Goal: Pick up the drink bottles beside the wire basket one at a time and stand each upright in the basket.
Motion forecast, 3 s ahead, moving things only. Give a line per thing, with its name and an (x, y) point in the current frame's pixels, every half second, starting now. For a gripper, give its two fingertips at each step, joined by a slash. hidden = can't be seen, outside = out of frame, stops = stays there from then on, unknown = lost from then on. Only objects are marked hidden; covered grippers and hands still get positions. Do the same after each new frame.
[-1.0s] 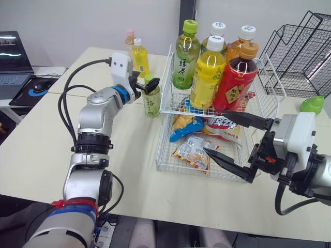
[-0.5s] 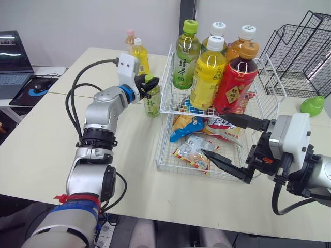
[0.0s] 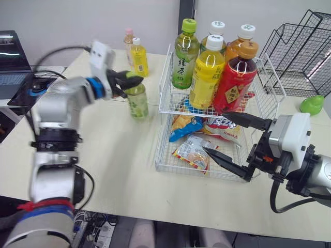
pale green plum tea bottle: (137, 97) (148, 45) (160, 37) (173, 59) (180, 71) (178, 71) (177, 71)
left gripper: (143, 78)/(129, 72) outside outside outside (186, 39)/(175, 25) (157, 29)/(144, 11) (140, 23)/(126, 3)
right gripper: (221, 114)/(203, 147) (220, 113)/(203, 147) (222, 110)/(205, 144) (227, 105)/(207, 138) (244, 94)/(221, 127) (280, 73)/(252, 107) (302, 60)/(270, 96)

